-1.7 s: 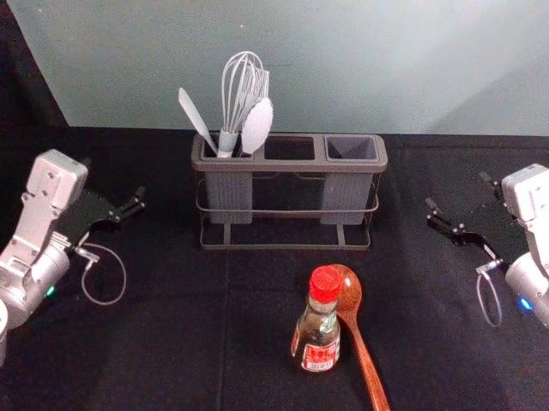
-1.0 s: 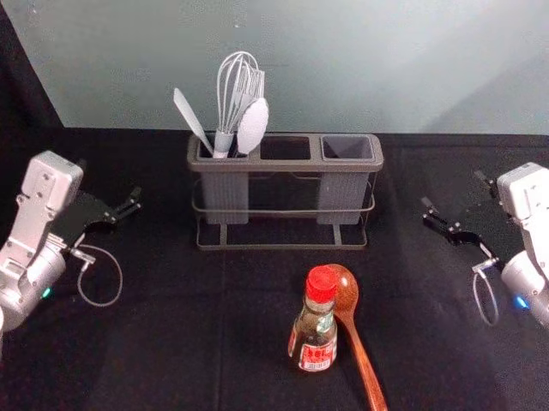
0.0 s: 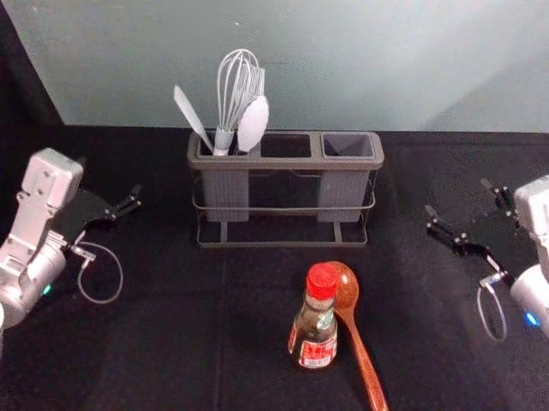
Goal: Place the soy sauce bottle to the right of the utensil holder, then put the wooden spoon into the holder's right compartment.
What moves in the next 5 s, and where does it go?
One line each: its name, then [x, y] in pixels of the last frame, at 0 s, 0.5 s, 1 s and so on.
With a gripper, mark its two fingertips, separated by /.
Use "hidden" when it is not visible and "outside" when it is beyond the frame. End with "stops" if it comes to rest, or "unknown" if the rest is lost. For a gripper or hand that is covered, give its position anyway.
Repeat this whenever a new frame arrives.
soy sauce bottle with red cap: [316, 320] [316, 320] [316, 320] [316, 320] [316, 320] [324, 312] [335, 301] [345, 290] [387, 261] [412, 230] [411, 214]
robot's right gripper: [432, 222]/[483, 196] [421, 256]/[474, 226] [391, 296]/[439, 258] [342, 319]/[388, 273] [296, 311]/[340, 264] [295, 303]/[330, 267] [308, 291]/[326, 273] [328, 268]/[346, 250] [385, 232]/[404, 218] [412, 202]/[431, 191] [410, 181]/[428, 172]

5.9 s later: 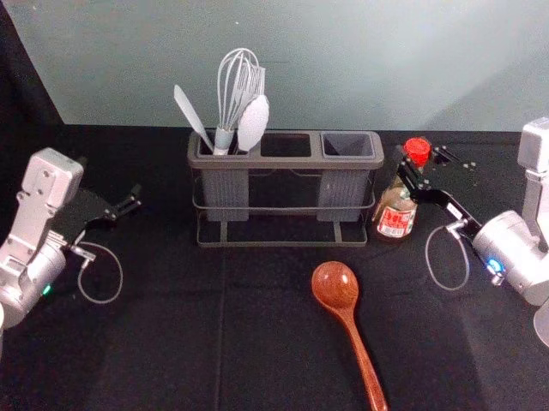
robot's right gripper: [402, 161]/[420, 154] [397, 161]/[420, 153] [404, 150]/[451, 133] [397, 184]/[448, 159] [356, 245]/[407, 216] [338, 274]/[390, 247] [337, 274]/[389, 247] [329, 279]/[379, 249] [323, 302]/[369, 270] [320, 309]/[364, 278] [316, 308]/[359, 278]

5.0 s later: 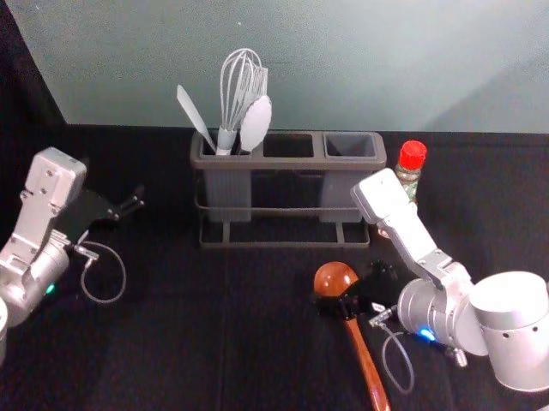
wooden spoon: [351, 330] [351, 330] [351, 330] [351, 330] [351, 330] [357, 315] [379, 279] [404, 248] [408, 244] [412, 241] [402, 211]
robot's right gripper: [316, 308]/[359, 278] [311, 308]/[354, 278] [310, 310]/[352, 280] [309, 310]/[351, 280] [314, 307]/[350, 282] [317, 296]/[355, 270] [339, 249]/[383, 216] [376, 205]/[431, 171] [380, 206]/[435, 171] [380, 206]/[435, 171] [374, 184]/[430, 149]

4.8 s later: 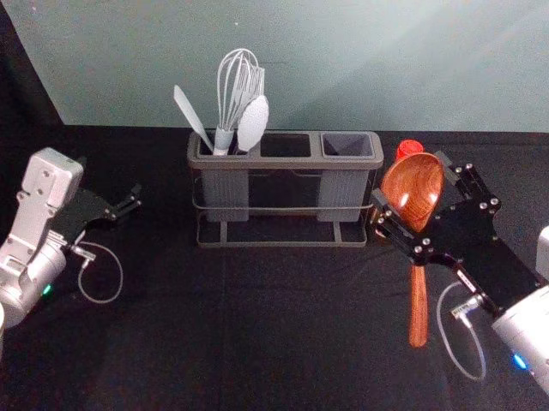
wooden spoon: [414, 239] [384, 168] [369, 95] [364, 54] [359, 48] [356, 68] [353, 92] [350, 111] [346, 121] [346, 130] [351, 135]
robot's right gripper: [380, 205]/[436, 171] [350, 138]/[405, 102] [333, 59]/[390, 20] [328, 17]/outside [325, 16]/outside [328, 42]/[383, 7] [323, 67]/[376, 34] [320, 85]/[370, 54] [318, 95]/[367, 65] [319, 100]/[367, 71] [321, 100]/[369, 70]

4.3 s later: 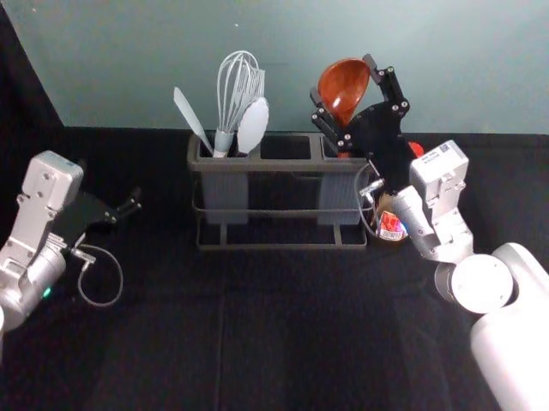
wooden spoon: [344, 128] [349, 133] [354, 138] [359, 143] stops
robot's right gripper: [317, 98]/[366, 68] [320, 99]/[369, 70] [319, 100]/[377, 66] [332, 69]/[397, 35] [388, 30]/outside [468, 45]/[540, 11] [465, 142]/[523, 114] [456, 181]/[511, 158] [459, 184]/[513, 163] stops

